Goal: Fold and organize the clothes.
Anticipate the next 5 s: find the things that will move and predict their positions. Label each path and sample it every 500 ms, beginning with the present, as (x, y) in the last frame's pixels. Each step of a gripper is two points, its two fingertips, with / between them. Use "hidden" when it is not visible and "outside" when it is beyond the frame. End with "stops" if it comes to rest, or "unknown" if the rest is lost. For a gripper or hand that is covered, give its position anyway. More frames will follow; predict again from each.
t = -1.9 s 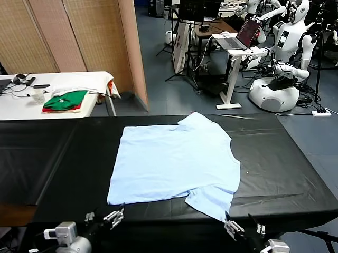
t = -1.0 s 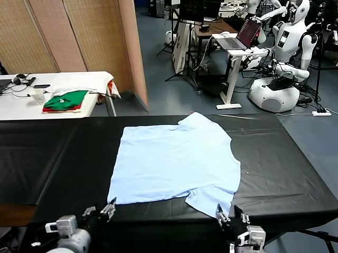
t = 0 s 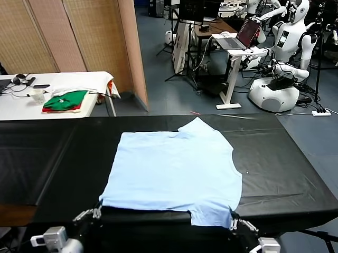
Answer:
light blue T-shirt: (176, 171) (176, 161) (174, 155) (174, 155) (174, 155) (174, 155) (172, 157) (169, 158) (168, 160) (168, 160) (167, 166)
robot's left gripper: (104, 197)/(106, 197) (110, 172)/(112, 171) (111, 164)/(113, 164) (111, 163)/(115, 163) (102, 180)/(123, 179) (104, 185)/(124, 184) (113, 182)/(117, 182) (110, 186)/(112, 186) (108, 192)/(110, 192) (108, 193)/(110, 193) (103, 197)/(105, 197)
robot's right gripper: (227, 194)/(224, 194) (221, 167)/(219, 168) (217, 156)/(215, 156) (218, 161)/(209, 162) (237, 175)/(216, 179) (241, 178)/(221, 180) (230, 179)/(228, 179) (232, 186)/(230, 187) (235, 184)/(218, 188) (229, 184)/(222, 186) (234, 194)/(232, 195)

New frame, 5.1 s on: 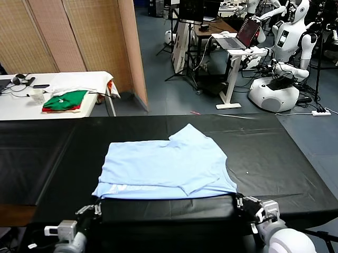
light blue T-shirt: (166, 167) (164, 176) (164, 176) (164, 176) (164, 176) (164, 176) (164, 176) (164, 175) (164, 174) (165, 173) (165, 179)
robot's left gripper: (101, 199)/(103, 199) (89, 210)/(98, 210) (76, 205)/(102, 203) (91, 160)/(112, 158) (99, 142)/(118, 141) (98, 147)/(116, 146) (102, 149)/(119, 148) (109, 149)/(112, 149) (110, 143)/(111, 143) (104, 146)/(106, 146) (108, 154)/(110, 155)
robot's right gripper: (234, 198)/(232, 198) (239, 202)/(224, 206) (237, 182)/(214, 188) (231, 148)/(211, 152) (218, 135)/(200, 139) (210, 134)/(194, 138) (208, 138)/(194, 140) (201, 136)/(200, 137) (204, 128)/(202, 128) (211, 134)/(209, 135) (215, 154)/(214, 155)

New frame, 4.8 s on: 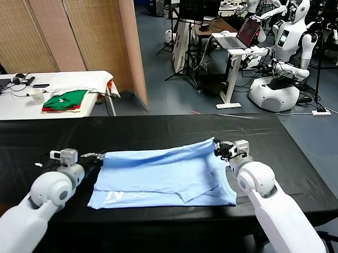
light blue T-shirt: (165, 176) (164, 183) (163, 184) (163, 185) (162, 187) (161, 188) (161, 188) (161, 188) (161, 188) (161, 188) (163, 185)
robot's left gripper: (107, 151)/(109, 151) (108, 165)/(110, 165) (103, 173)/(105, 174) (102, 181)/(104, 181) (95, 188)/(100, 189) (85, 176)/(108, 178) (92, 165)/(112, 164) (91, 171)/(111, 170) (95, 168)/(114, 167) (108, 171)/(110, 171) (104, 167)/(106, 167)
robot's right gripper: (214, 142)/(212, 142) (216, 171)/(215, 172) (218, 179)/(216, 179) (216, 182)/(215, 183) (215, 181)/(210, 183) (225, 160)/(204, 165) (228, 154)/(209, 157) (227, 158)/(208, 160) (226, 160)/(208, 161) (217, 161)/(214, 161) (221, 160)/(219, 160)

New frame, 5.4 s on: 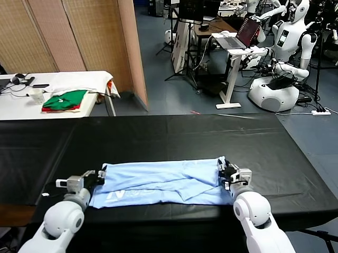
light blue T-shirt: (164, 182) (164, 182) (164, 182) (165, 182) (164, 182) (156, 182) (148, 182) (149, 182) (158, 182) stops
robot's left gripper: (102, 165)/(109, 165) (87, 166)/(108, 166) (94, 180)/(114, 178) (94, 186)/(114, 184) (107, 186)/(110, 186) (94, 177)/(97, 178) (72, 169)/(75, 170) (128, 170)/(131, 171) (168, 175)/(171, 176) (179, 173)/(182, 174) (181, 173)/(185, 173)
robot's right gripper: (225, 158)/(215, 158) (243, 155)/(221, 155) (247, 158)/(225, 158) (247, 158)/(225, 159) (246, 157)/(224, 158) (247, 157)/(225, 157) (247, 160)/(225, 160) (259, 167)/(235, 165) (264, 174)/(240, 172) (263, 175)/(239, 173) (257, 174)/(234, 173)

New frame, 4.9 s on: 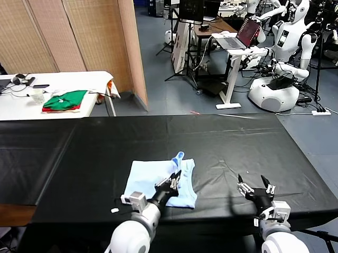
light blue T-shirt: (161, 182) (160, 183) (160, 183) (160, 183) (160, 183) (160, 183) (160, 183) (160, 183) (159, 183) (155, 182) (150, 181)
robot's left gripper: (181, 173)/(184, 173) (176, 173)/(195, 173) (127, 156)/(148, 158) (114, 161)/(135, 162) (112, 164)/(133, 165) (112, 165)/(133, 166) (112, 165)/(133, 167) (121, 170)/(140, 169) (123, 178)/(141, 175) (129, 180)/(145, 177) (137, 178)/(140, 177)
robot's right gripper: (259, 175)/(235, 173) (240, 171)/(218, 172) (191, 169)/(172, 184) (172, 175)/(156, 194) (165, 181)/(164, 183) (180, 189)/(179, 191) (200, 193)/(184, 206) (218, 178)/(196, 184) (228, 172)/(206, 175) stops

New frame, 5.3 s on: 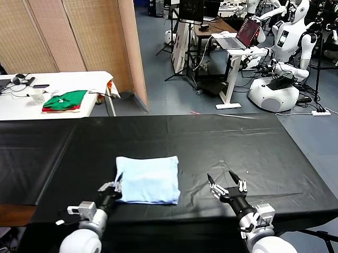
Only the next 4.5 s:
light blue T-shirt: (147, 180) (101, 175) (71, 170) (109, 171) (123, 175) (138, 178) (145, 179) (151, 179) (166, 178) (166, 178)
robot's left gripper: (126, 175)/(129, 175) (80, 164)/(84, 165) (45, 154)/(49, 155) (122, 160)/(125, 160) (149, 164)/(161, 166) (131, 159)/(152, 162) (120, 160)/(141, 163) (113, 161)/(135, 163) (107, 163)/(129, 164) (101, 166)/(124, 167)
robot's right gripper: (226, 171)/(204, 174) (223, 173)/(202, 175) (218, 177)/(197, 180) (226, 179)/(204, 181) (212, 179)/(191, 182) (192, 177)/(173, 179) (178, 181)/(163, 182) (175, 182)/(173, 182) (197, 173)/(191, 174) (218, 168)/(198, 172)

